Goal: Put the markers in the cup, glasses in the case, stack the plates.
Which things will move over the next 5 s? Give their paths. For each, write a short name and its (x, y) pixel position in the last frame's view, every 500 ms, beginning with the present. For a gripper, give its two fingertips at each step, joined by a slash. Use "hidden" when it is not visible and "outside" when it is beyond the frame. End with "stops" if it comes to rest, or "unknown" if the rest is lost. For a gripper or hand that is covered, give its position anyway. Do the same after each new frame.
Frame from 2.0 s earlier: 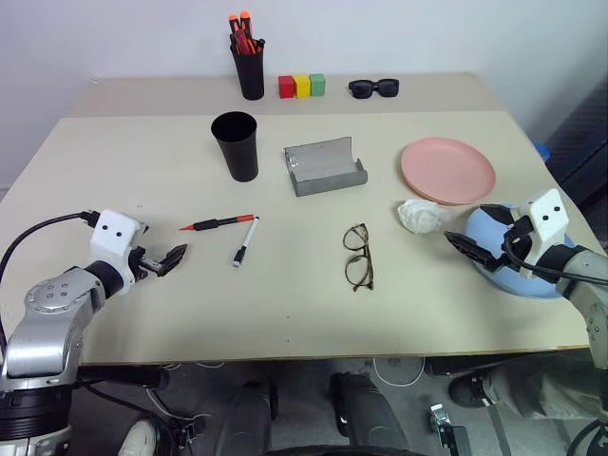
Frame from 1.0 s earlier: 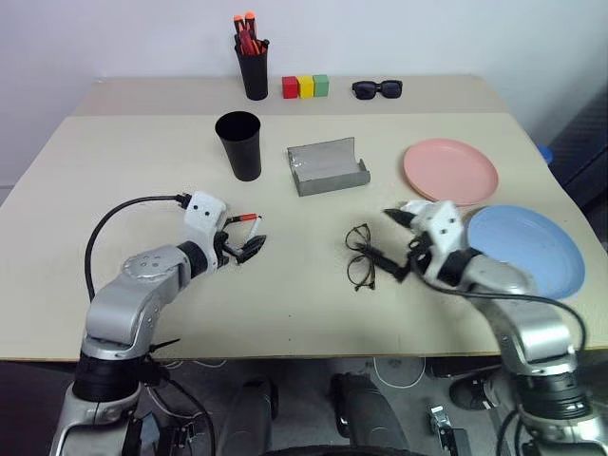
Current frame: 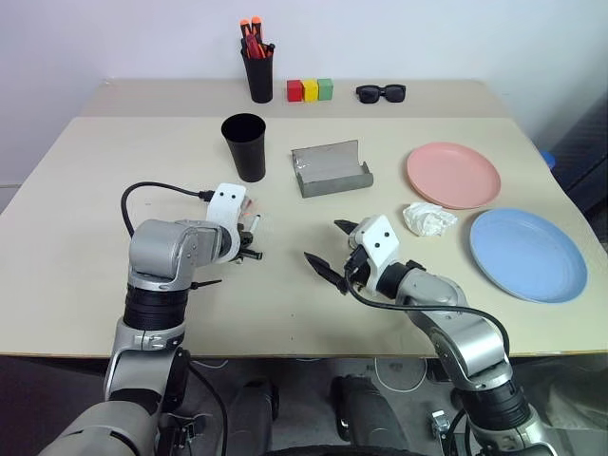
white marker with black cap: (249, 240) (234, 148) (219, 56) hidden (235, 147) (235, 147) (235, 146) (236, 145) hidden hidden hidden
red and black pen: (224, 217) (221, 219) (218, 221) (218, 221) (218, 221) hidden hidden hidden hidden hidden (259, 123)
left gripper: (249, 241)/(237, 242) (237, 155)/(228, 156) (225, 68)/(219, 70) (248, 90)/(222, 93) (210, 70)/(181, 77) (187, 116)/(163, 124) (200, 167)/(185, 172) (214, 217)/(207, 220) (209, 168)/(203, 172) (231, 133)/(225, 138) (242, 112)/(232, 119)
right gripper: (304, 252)/(333, 221) (295, 223)/(327, 194) (285, 195)/(321, 167) (283, 197)/(319, 170) (281, 198)/(317, 170) (283, 200)/(319, 172) (282, 203)/(317, 175) (280, 206)/(314, 178) (286, 194)/(322, 168) (293, 180)/(332, 157) (297, 172)/(338, 151)

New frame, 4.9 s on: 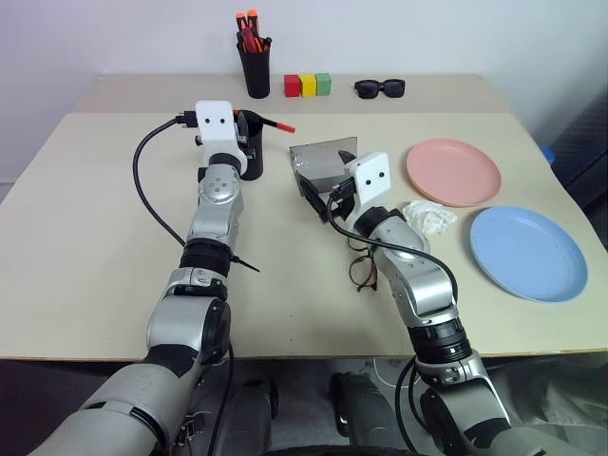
red and black pen: (262, 121) (250, 131) (250, 131) (250, 131) (250, 131) (250, 131) (250, 131) (247, 126) (236, 100) (224, 74) (227, 78)
left gripper: (242, 112)/(234, 119) (244, 112)/(229, 120) (259, 116)/(241, 124) (253, 140)/(242, 147) (265, 151)/(257, 157) (265, 138)/(260, 148) (267, 128)/(260, 142) (262, 125)/(257, 136) (248, 114)/(243, 121) (234, 103)/(228, 106) (234, 108)/(228, 110)

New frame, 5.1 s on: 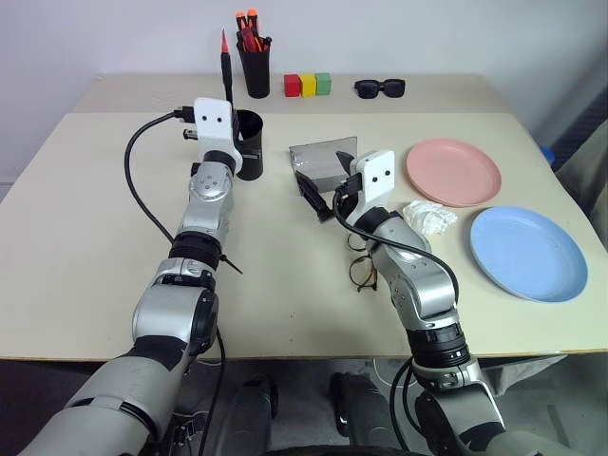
red and black pen: (228, 81) (228, 84) (251, 140) stops
grey glasses case: (329, 168) (329, 168) (329, 168) (329, 168) (329, 168) (332, 170) (330, 186) (309, 222) (308, 218) stops
tortoiseshell eyeglasses: (362, 257) (362, 257) (362, 257) (362, 257) (362, 257) (362, 257) (363, 259) (366, 264) (366, 264) (366, 264) (375, 264)
left gripper: (235, 110)/(229, 112) (235, 112)/(229, 114) (241, 113)/(224, 116) (250, 84)/(222, 90) (316, 160)/(295, 161) (321, 189)/(313, 184) (317, 207)/(313, 203) (280, 251)/(278, 244) (274, 249)/(269, 213) (271, 287)/(262, 249) (273, 282)/(261, 246)
right gripper: (295, 171)/(336, 152) (295, 171)/(335, 152) (295, 171)/(335, 152) (295, 171)/(336, 152) (345, 203)/(379, 173) (364, 221)/(401, 191) (368, 232)/(404, 205) (368, 256)/(398, 237) (360, 249)/(389, 244) (369, 256)/(376, 255) (378, 255)/(383, 253)

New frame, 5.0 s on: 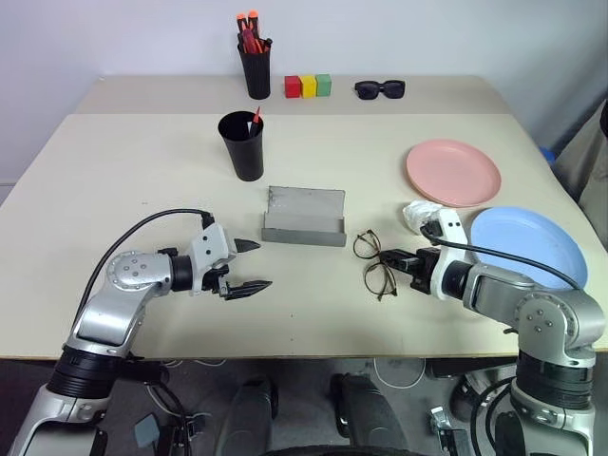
tortoiseshell eyeglasses: (375, 264) (375, 264) (374, 262) (361, 213) (323, 200) (302, 218) (305, 223) (305, 224) (304, 226) (304, 230) (302, 233)
left gripper: (273, 282)/(261, 246) (282, 294)/(272, 257) (293, 299)/(281, 260) (279, 269)/(261, 237) (261, 257)/(238, 229) (256, 238)/(233, 215) (283, 188)/(264, 177) (309, 174)/(296, 171) (305, 184)/(293, 181) (301, 177)/(289, 175) (299, 192)/(288, 188)
right gripper: (378, 255)/(383, 253) (368, 255)/(392, 250) (371, 258)/(377, 256) (357, 213)/(362, 209) (319, 202)/(323, 198) (300, 213)/(306, 197) (317, 225)/(331, 191) (335, 259)/(355, 224) (338, 262)/(359, 228) (334, 261)/(355, 228) (332, 258)/(354, 225)

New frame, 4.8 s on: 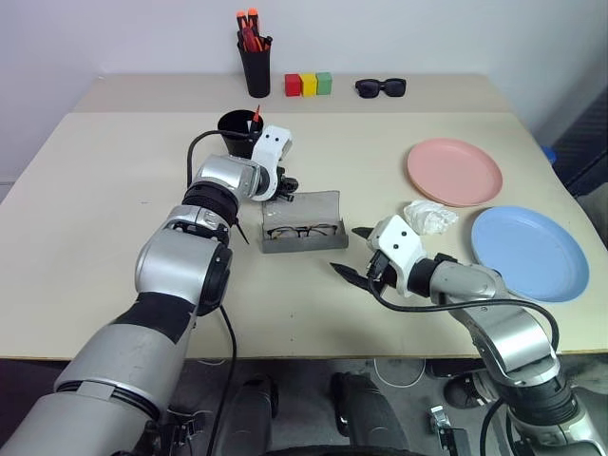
grey glasses case: (303, 223) (304, 228) (304, 233) stops
pink plate: (452, 172) (452, 172) (452, 172) (452, 172) (452, 172) (453, 171) (477, 149) (522, 192) (536, 245) (535, 251) (534, 255)
crumpled white tissue: (427, 217) (427, 217) (427, 217) (427, 217) (427, 217) (427, 217) (427, 217) (427, 217) (428, 217) (432, 217) (481, 213)
left gripper: (298, 184)/(287, 181) (299, 203)/(290, 198) (300, 222)/(292, 214) (312, 231)/(306, 219) (326, 256)/(320, 242) (333, 264)/(327, 250) (341, 255)/(335, 242) (351, 254)/(345, 241) (355, 257)/(350, 244) (344, 259)/(338, 247) (342, 264)/(337, 251)
right gripper: (330, 263)/(351, 230) (336, 251)/(358, 219) (343, 239)/(365, 208) (369, 200)/(399, 177) (421, 198)/(440, 186) (445, 200)/(453, 194) (465, 189)/(469, 183) (505, 228)/(509, 221) (501, 258)/(508, 248) (458, 237)/(466, 230) (479, 221)/(488, 215)

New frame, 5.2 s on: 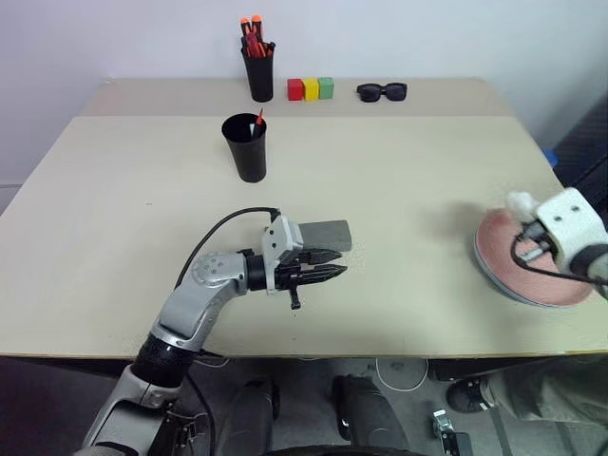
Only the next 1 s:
crumpled white tissue: (527, 208) (522, 248) hidden
left gripper: (348, 268)/(343, 255) (325, 241)/(319, 229) (198, 226)/(186, 220)
right gripper: (526, 218)/(535, 211) (493, 240)/(528, 221) (406, 211)/(431, 187)

